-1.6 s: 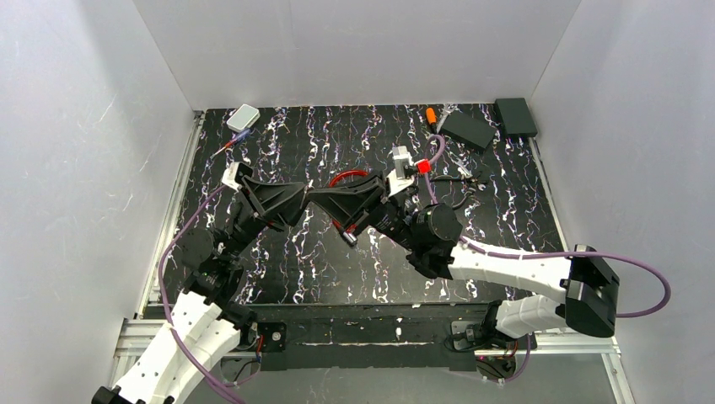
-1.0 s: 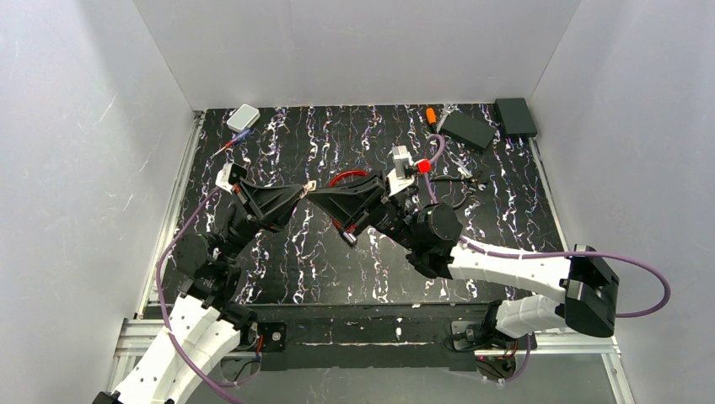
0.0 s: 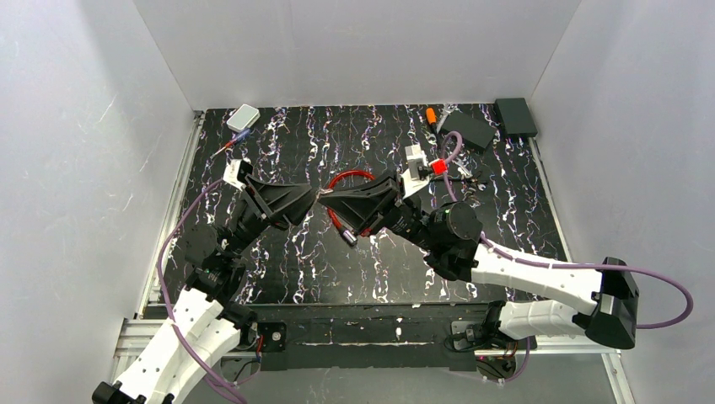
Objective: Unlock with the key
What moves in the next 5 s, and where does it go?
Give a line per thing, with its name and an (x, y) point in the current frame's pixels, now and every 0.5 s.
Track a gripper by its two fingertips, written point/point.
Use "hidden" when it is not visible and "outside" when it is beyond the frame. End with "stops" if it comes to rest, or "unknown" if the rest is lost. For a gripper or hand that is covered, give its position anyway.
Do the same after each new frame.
small silver key: (321, 193) (313, 197) (306, 200) (304, 203) (302, 206) (301, 209) (302, 210) (304, 212) (310, 209) (317, 206) (318, 205)
right gripper: (320, 195)/(321, 200) (312, 199)/(313, 203) (305, 202)/(306, 206) (303, 205)/(304, 209) (301, 208)/(302, 212) (301, 209)/(302, 216) (306, 207)/(305, 222) (311, 206)/(309, 228) (320, 214)/(318, 230) (330, 225)/(329, 232) (321, 213)/(321, 217)

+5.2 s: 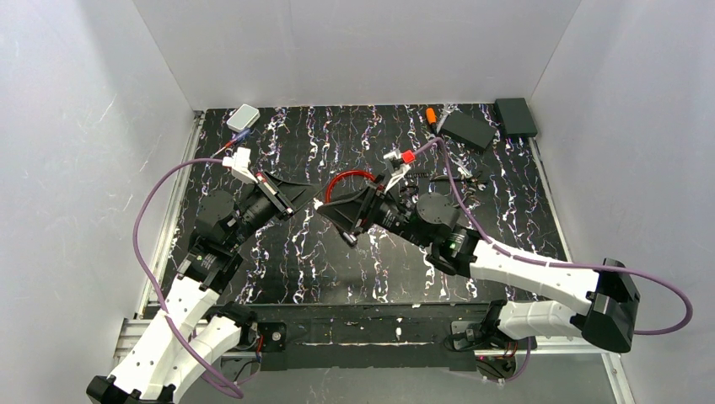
small silver key: (317, 204) (316, 202) (316, 201) (325, 202) (349, 204) (382, 214) (407, 225) (414, 230) (416, 233) (416, 234) (407, 239)
left gripper: (315, 185)/(313, 190) (315, 185)/(313, 190) (317, 184)/(315, 189) (319, 185)/(316, 190) (319, 192)/(316, 197) (335, 211)/(327, 217) (354, 222)/(342, 230) (356, 222)/(344, 231) (357, 223)/(345, 231) (358, 225)/(347, 233) (359, 230)/(350, 236)
right gripper: (317, 206)/(317, 211) (314, 205)/(314, 210) (316, 203)/(316, 208) (325, 203)/(325, 207) (350, 204)/(351, 209) (383, 210)/(385, 215) (407, 223)/(408, 226) (414, 228)/(415, 231) (417, 230)/(417, 234) (417, 232)/(417, 235) (407, 237)/(408, 240)

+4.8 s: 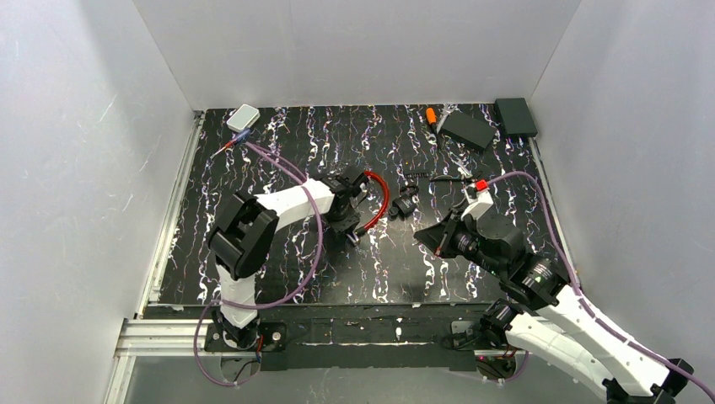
small silver key: (413, 235) (393, 248) (379, 258) (374, 255) (373, 254) (373, 253) (373, 251) (372, 249) stops
left gripper: (359, 228)/(349, 234) (360, 235)/(353, 240) (363, 237)/(357, 242) (367, 235)/(361, 241) (367, 235)/(362, 241) (368, 235)/(362, 241) (368, 235)/(362, 241) (367, 234)/(361, 239) (366, 233)/(360, 238) stops
right gripper: (413, 233)/(414, 237) (394, 245)/(395, 249) (380, 257)/(382, 260) (376, 254)/(377, 258) (376, 254)/(377, 257) (375, 253)/(376, 256) (374, 251)/(375, 255) (373, 249)/(374, 253) stops

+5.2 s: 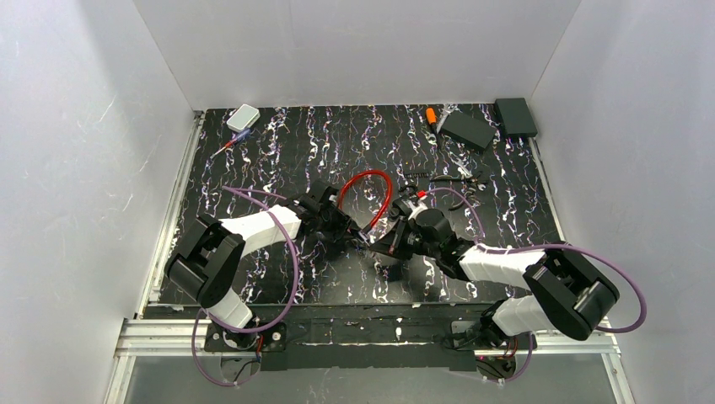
red cable lock: (364, 203) (363, 201) (362, 200) (363, 199) (364, 198) (371, 200) (383, 205) stops
right gripper: (369, 246)/(370, 249) (368, 242)/(369, 246) (369, 240)/(370, 243) (370, 236)/(371, 239) (371, 231)/(372, 234) (373, 225)/(376, 232) (373, 221)/(379, 232) (362, 238)/(369, 247) (359, 234)/(366, 243) stops

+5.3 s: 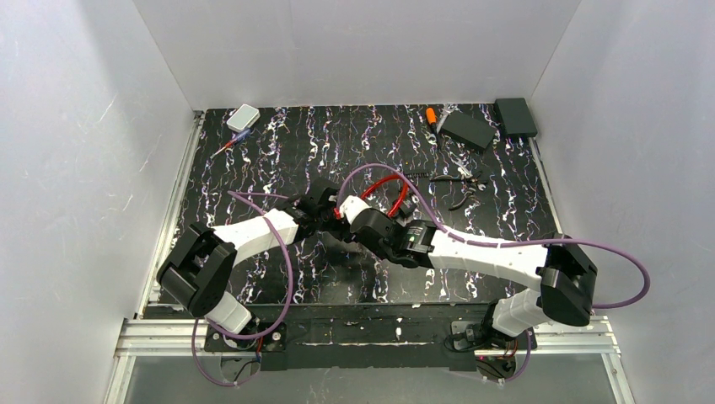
red cable lock: (377, 203) (377, 203) (375, 203) (375, 205) (376, 205) (377, 205) (376, 206) (380, 215) (386, 222) stops
small silver key: hidden (377, 237) (377, 237) (377, 236) (379, 235) (379, 234) (375, 242) (358, 271) (326, 287) stops
left gripper: (366, 225)/(361, 233) (371, 225)/(367, 233) (372, 224)/(368, 232) (372, 224)/(368, 232) (372, 224)/(368, 231) (371, 224)/(367, 231) (368, 230)/(364, 236) (362, 243)/(357, 249) (360, 245)/(354, 251) (350, 236)/(335, 245) (344, 264)/(332, 266)
right gripper: (354, 232)/(361, 240) (372, 233)/(375, 239) (375, 233)/(377, 238) (377, 232)/(378, 237) (379, 230)/(381, 236) (381, 229)/(382, 235) (377, 226)/(381, 241) (380, 224)/(395, 238) (397, 236)/(417, 246) (417, 213)/(427, 216) (412, 210)/(425, 210)

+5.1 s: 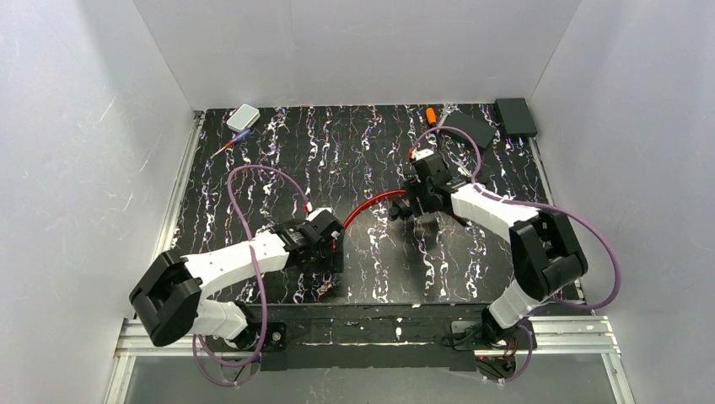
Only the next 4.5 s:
red cable lock: (391, 223) (391, 223) (384, 219) (373, 208) (347, 222) (336, 220) (328, 220) stops
small silver key: (324, 287) (322, 286) (321, 280) (306, 269) (285, 266) (276, 260) (257, 261) (249, 261) stops
left gripper: (343, 268)/(332, 269) (339, 258)/(328, 263) (338, 253)/(326, 258) (324, 252)/(313, 255) (301, 243)/(290, 246) (294, 234)/(282, 238) (299, 218)/(277, 221) (290, 183)/(237, 186) (278, 180)/(211, 180) (275, 187)/(208, 187)
right gripper: (411, 210)/(425, 210) (421, 201)/(432, 201) (421, 199)/(431, 200) (424, 200)/(433, 202) (391, 223)/(399, 225) (371, 222)/(380, 226) (363, 186)/(367, 209) (361, 166)/(370, 188) (376, 181)/(389, 202) (384, 192)/(398, 217)

